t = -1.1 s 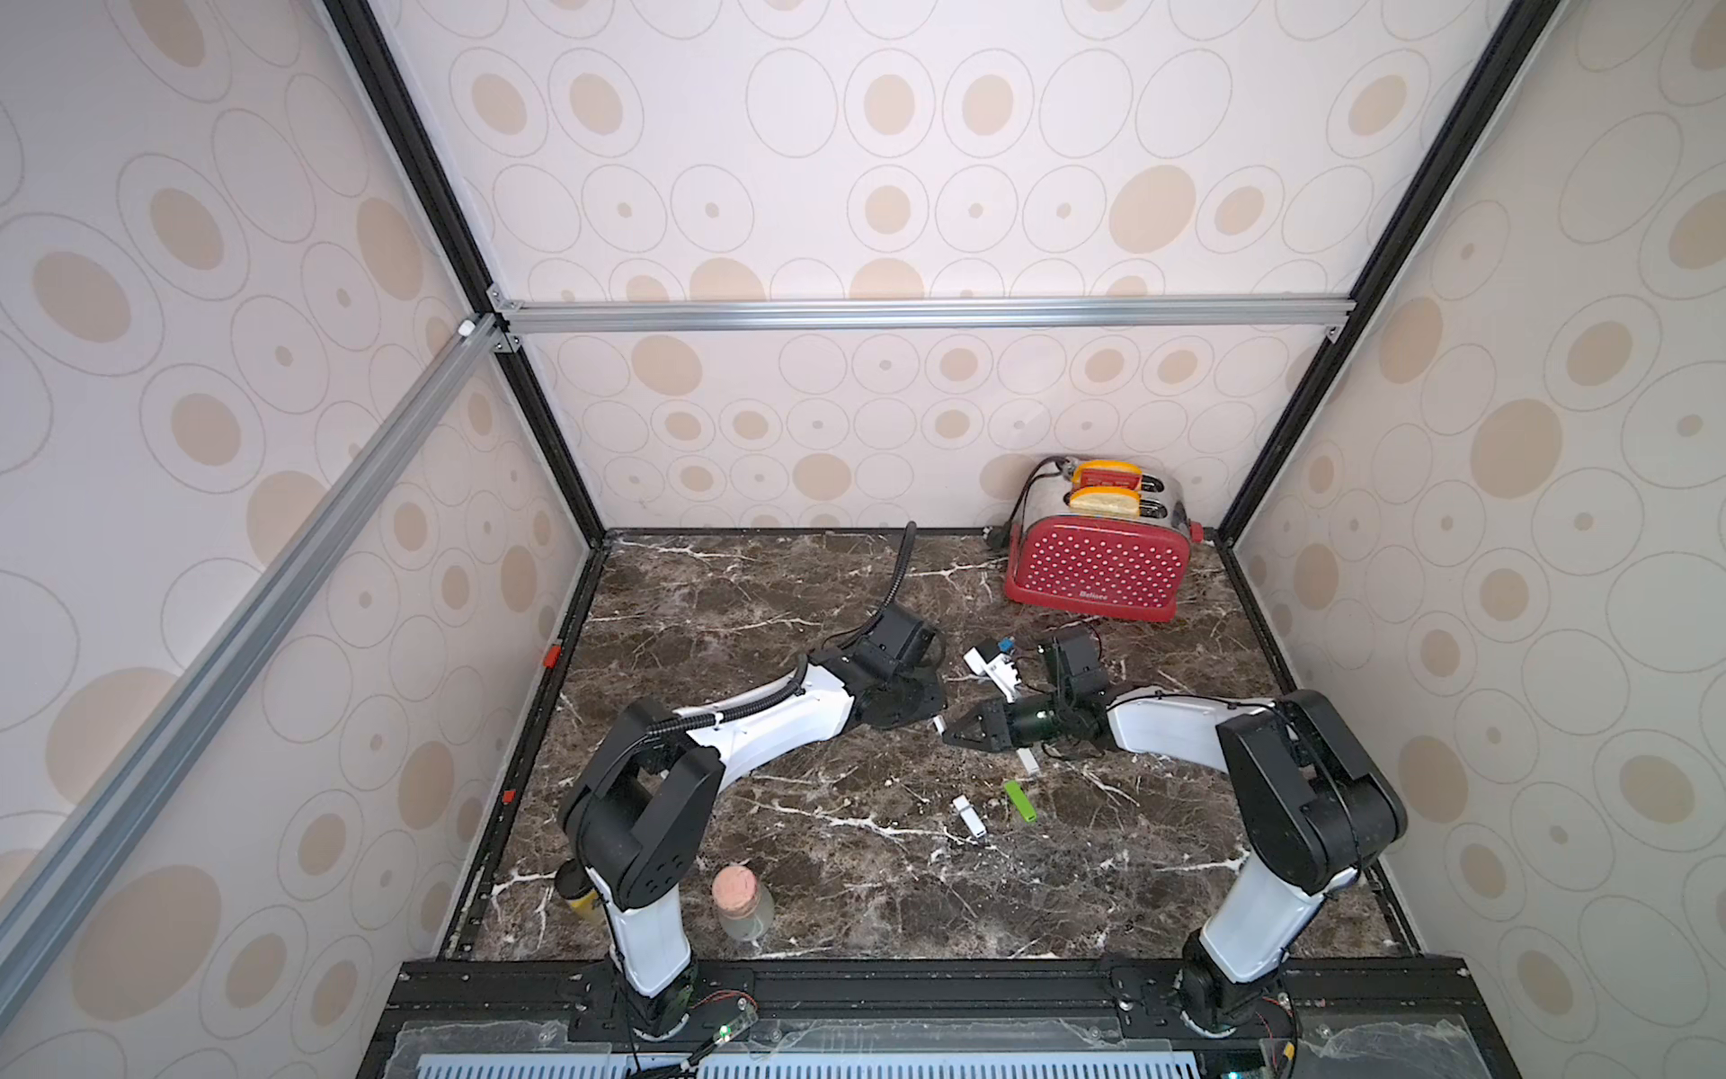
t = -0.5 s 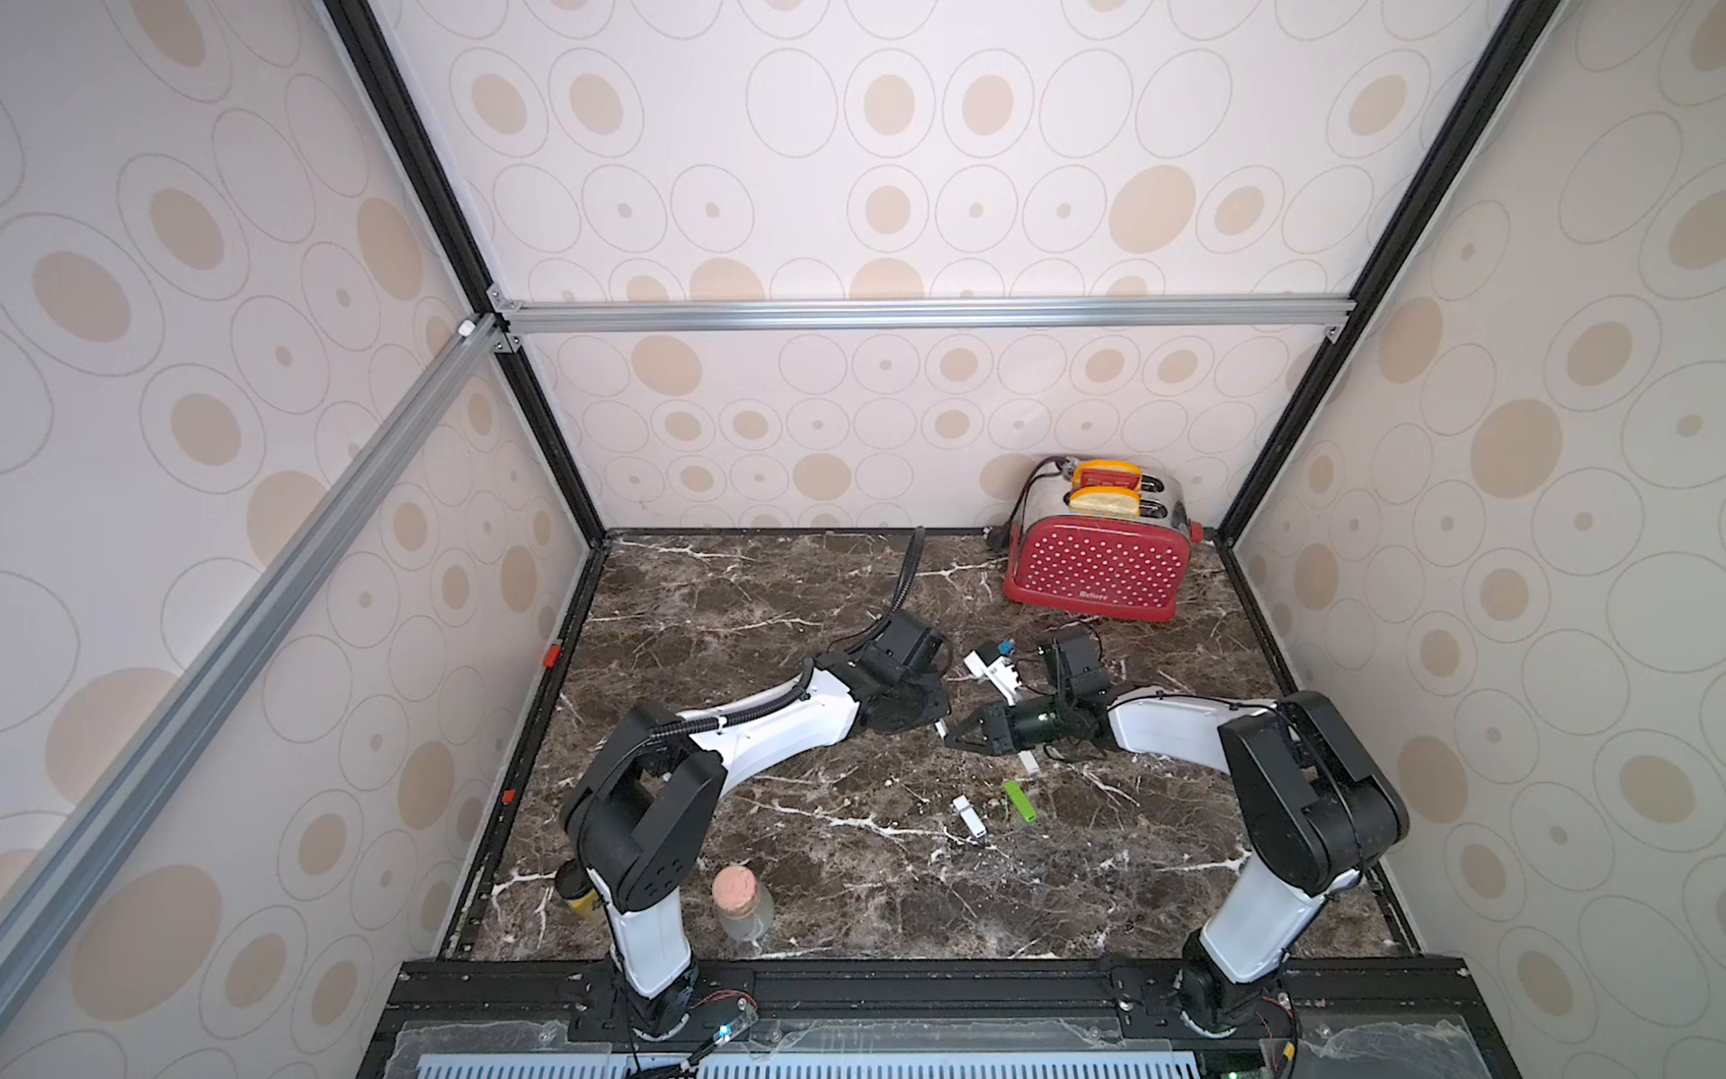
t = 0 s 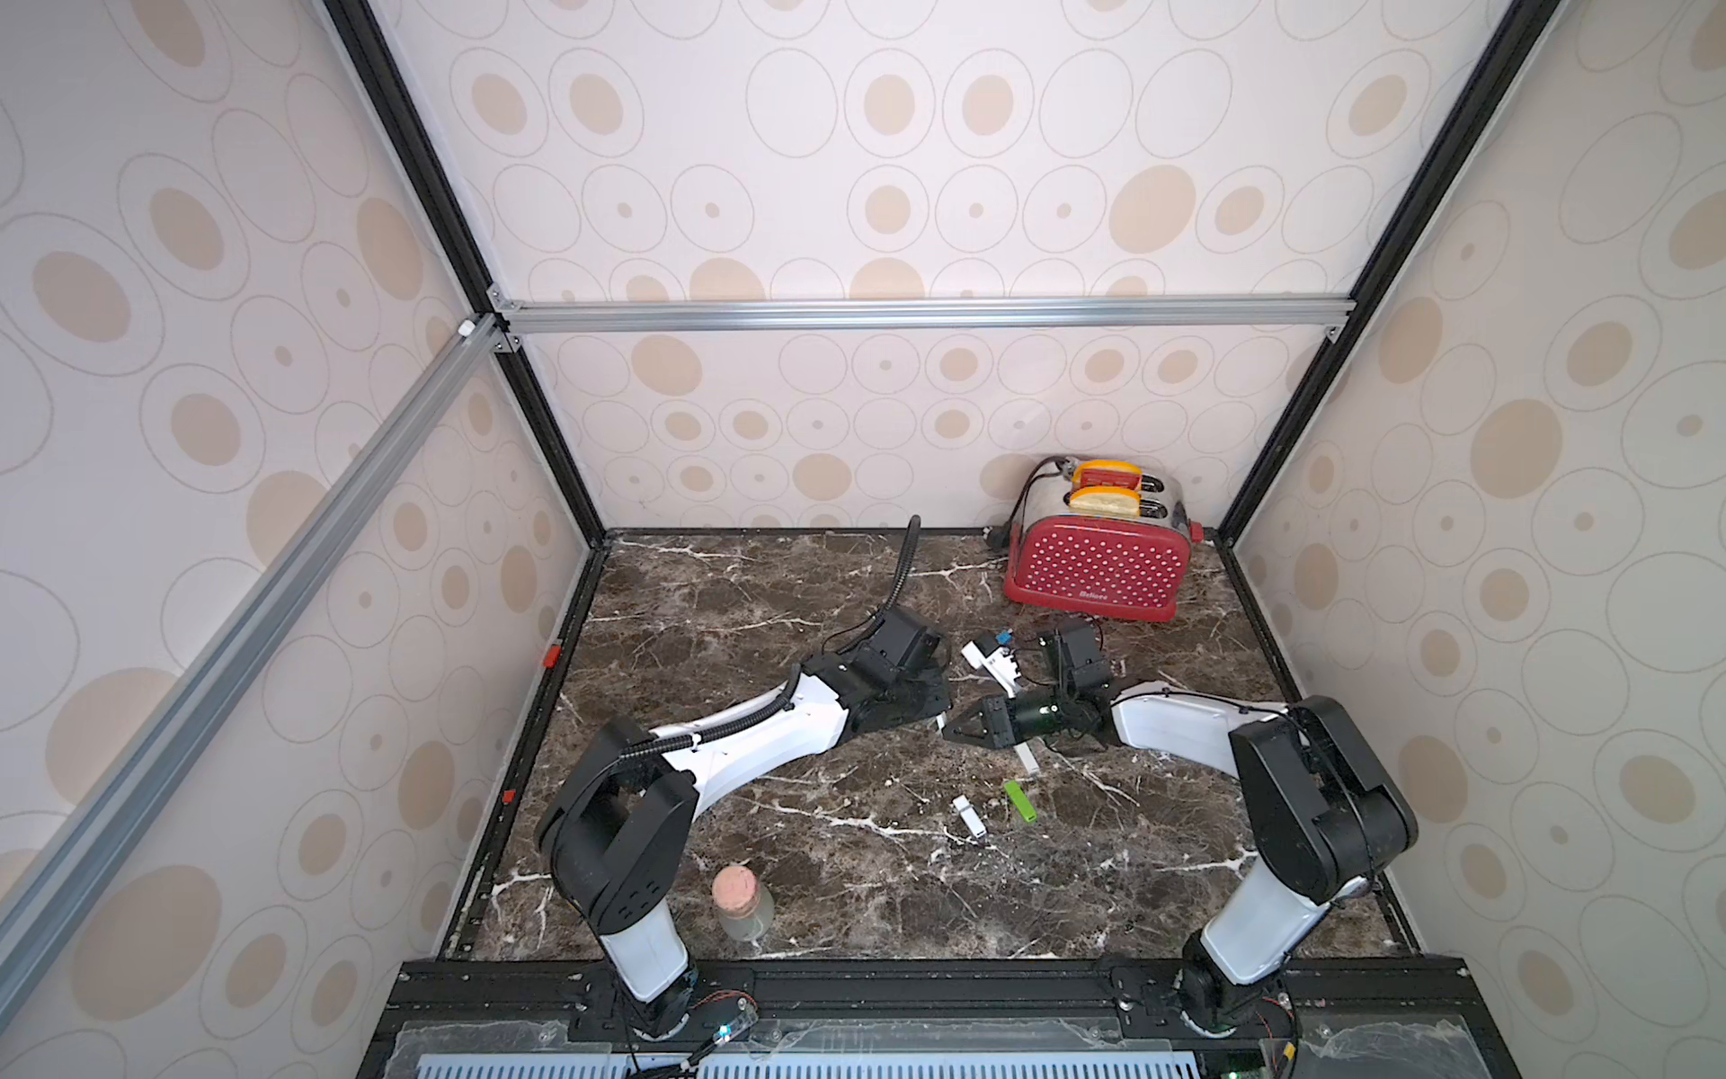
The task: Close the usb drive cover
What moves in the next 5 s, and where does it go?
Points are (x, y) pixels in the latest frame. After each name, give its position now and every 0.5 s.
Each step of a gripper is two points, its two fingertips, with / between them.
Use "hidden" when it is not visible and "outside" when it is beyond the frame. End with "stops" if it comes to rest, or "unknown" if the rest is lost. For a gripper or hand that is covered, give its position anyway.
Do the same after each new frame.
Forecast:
white usb drive: (941, 723) (947, 720) (952, 720) (957, 723) (967, 731) (975, 734) (982, 737) (987, 742) (990, 745) (990, 747) (991, 724)
left gripper: (938, 718)/(949, 709) (941, 715)/(952, 707) (946, 715)/(957, 707) (954, 720)/(965, 712) (961, 729)/(972, 721) (969, 732)/(977, 724) (974, 736)/(982, 728) (980, 740)/(988, 732) (984, 745)/(992, 736) (984, 745)/(992, 736) (984, 769)/(996, 751)
right gripper: (944, 736)/(944, 726) (947, 734)/(949, 723) (952, 731)/(954, 723) (957, 736)/(960, 725) (967, 745)/(969, 734) (975, 748)/(977, 737) (982, 751)/(985, 742) (987, 755)/(990, 744) (990, 758)/(992, 748) (990, 758)/(993, 750) (994, 739)/(998, 730)

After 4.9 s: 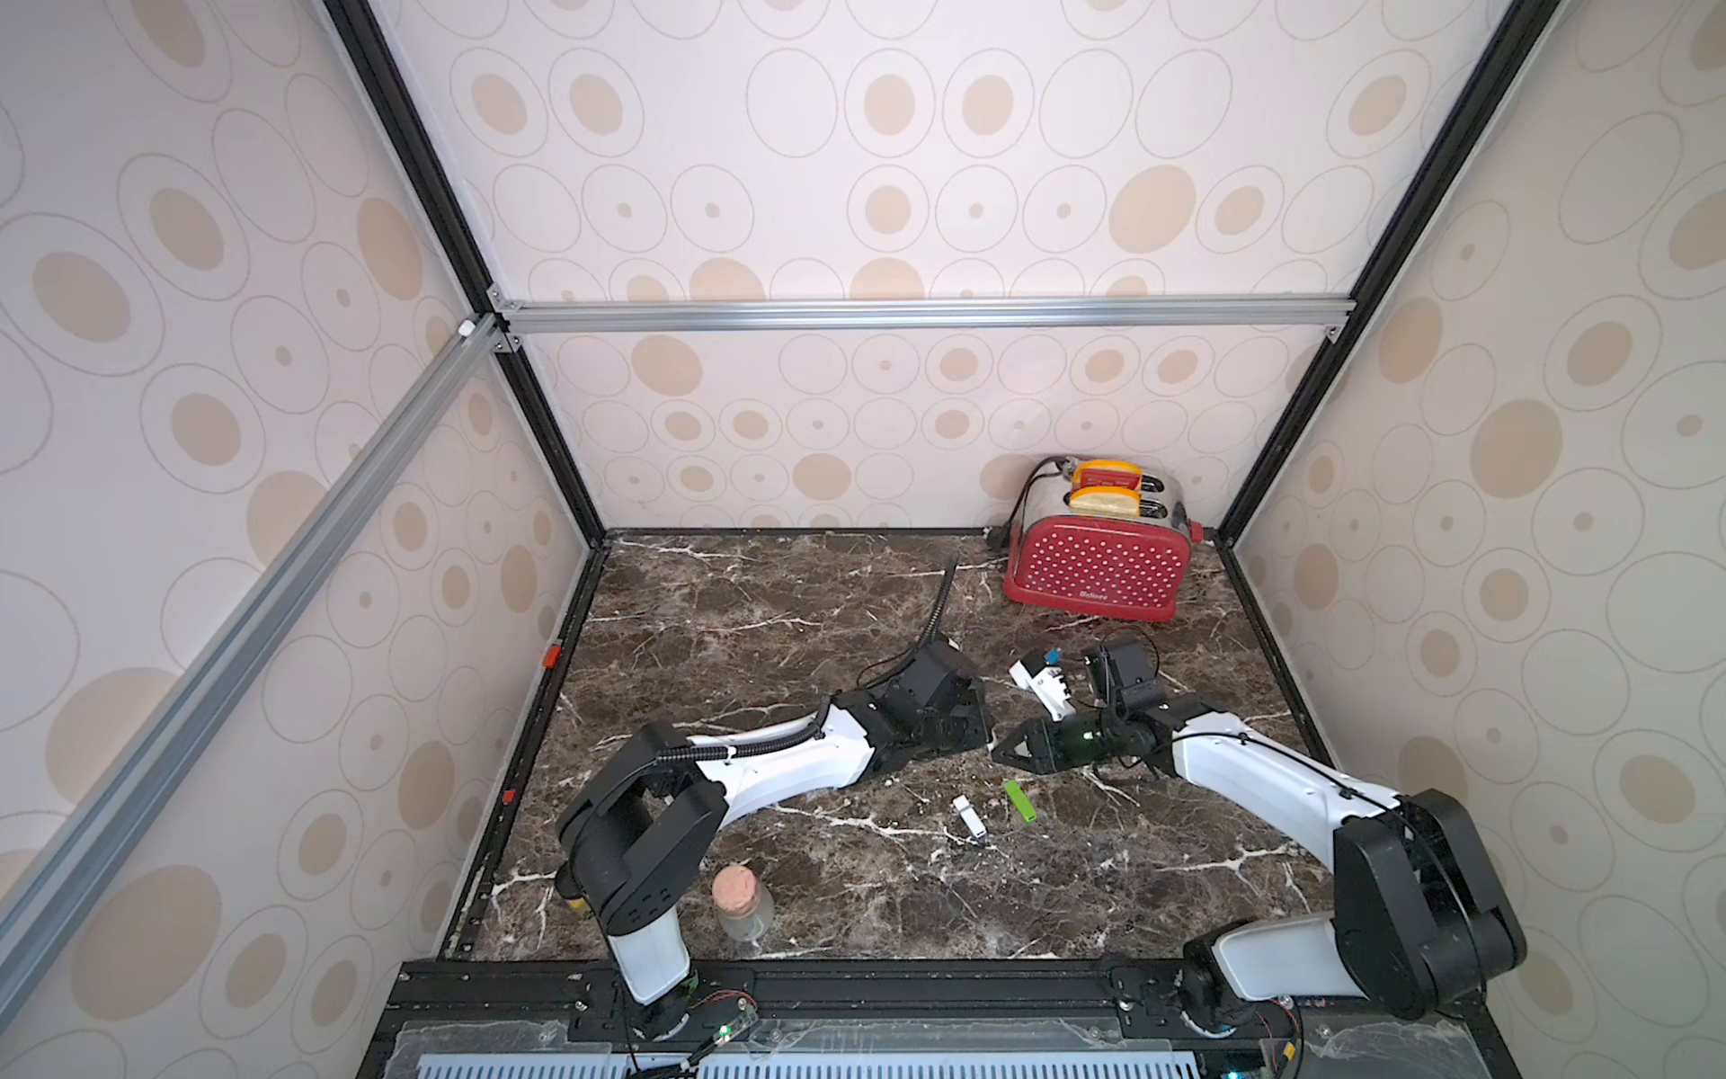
white usb drive: (990, 747) (993, 663) (1011, 656) (1044, 669) hidden hidden hidden (1065, 720) stops
left gripper: (984, 747)/(992, 736) (980, 818)/(999, 784) (952, 790)/(962, 755) (877, 728)/(879, 689) (812, 703)/(817, 668) (767, 701)/(785, 672) (737, 695)/(769, 669) (699, 686)/(745, 672) (655, 685)/(716, 685) (621, 698)/(693, 698) (623, 694)/(709, 694)
right gripper: (992, 758)/(995, 750) (999, 688)/(1005, 677) (1016, 681)/(1024, 670) (1049, 699)/(1057, 689) (1055, 725)/(1064, 715) (1056, 735)/(1069, 727) (1063, 707)/(1089, 702) (1097, 687)/(1142, 683) (1116, 697)/(1183, 692) (1111, 702)/(1189, 697) (1129, 704)/(1210, 703)

